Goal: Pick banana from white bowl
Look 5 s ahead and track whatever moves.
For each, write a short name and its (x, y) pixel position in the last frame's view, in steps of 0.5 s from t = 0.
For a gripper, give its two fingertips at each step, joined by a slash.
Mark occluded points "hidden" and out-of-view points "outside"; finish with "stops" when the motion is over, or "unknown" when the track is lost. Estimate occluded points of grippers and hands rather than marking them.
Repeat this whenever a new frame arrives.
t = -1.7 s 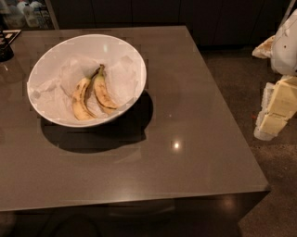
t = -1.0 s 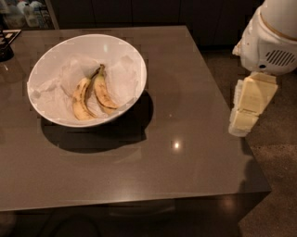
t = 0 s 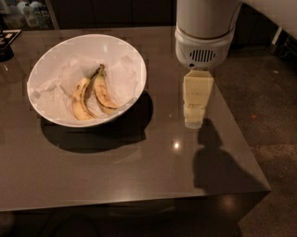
robot gripper: (193, 126)/(195, 50) (168, 110)/(176, 42) (156, 103)/(171, 36) (154, 94)/(178, 31) (149, 80)/(186, 31) (139, 80)/(177, 31) (128, 85)/(168, 36) (120, 91)/(161, 42) (115, 92)/(156, 44) (102, 101)/(142, 51) (88, 109)/(127, 59)

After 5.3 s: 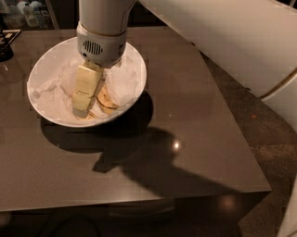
robot gripper: (79, 115)/(117, 64) (72, 114)/(113, 72) (74, 109)/(114, 77) (77, 107)/(115, 80) (80, 105)/(115, 83) (85, 104)/(114, 87) (92, 103)/(112, 93) (100, 104)/(113, 97) (97, 110)/(114, 102) (88, 113)/(114, 100) (88, 115)/(113, 101)

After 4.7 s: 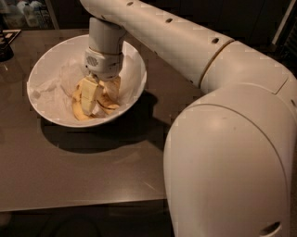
ripe yellow banana: (102, 93) (102, 94) (102, 93) (102, 93) (102, 94) (102, 94) (99, 94) (96, 94) (97, 90) (97, 82) (93, 71)
robot gripper: (87, 114)/(114, 100) (88, 115)/(113, 101) (93, 110)/(112, 101) (96, 105)/(114, 96) (97, 105)/(114, 96) (97, 109)/(112, 99) (95, 110)/(108, 101) (94, 109)/(105, 100) (94, 103)/(105, 94) (92, 94)/(104, 86) (89, 84)/(101, 75)

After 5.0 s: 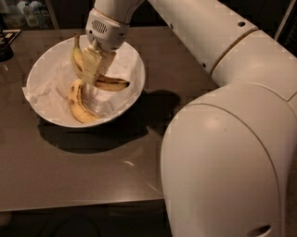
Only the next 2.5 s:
ripe yellow banana: (93, 71) (94, 68) (96, 64) (106, 72) (121, 81) (130, 88)
robot gripper: (89, 84)/(101, 75) (90, 81)/(102, 72) (90, 78)/(103, 69) (100, 86)/(114, 78) (112, 94)/(127, 86) (120, 101)/(135, 92)

